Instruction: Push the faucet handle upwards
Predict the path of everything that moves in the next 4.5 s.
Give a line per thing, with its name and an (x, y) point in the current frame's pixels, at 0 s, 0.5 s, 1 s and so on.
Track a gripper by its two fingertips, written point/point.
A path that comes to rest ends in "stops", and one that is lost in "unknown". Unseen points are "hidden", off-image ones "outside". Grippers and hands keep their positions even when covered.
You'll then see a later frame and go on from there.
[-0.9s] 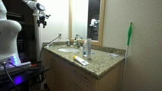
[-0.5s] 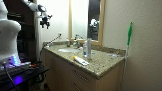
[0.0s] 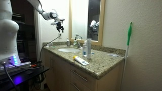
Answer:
black robot gripper: (59, 32)/(63, 33) (66, 35)/(69, 35) (69, 37)/(72, 36) (71, 38)/(74, 38) (74, 40)/(76, 39) (75, 41)/(76, 41) (75, 42)/(76, 42) (76, 41)/(77, 41) (77, 38)/(77, 38) (77, 36)/(78, 35)

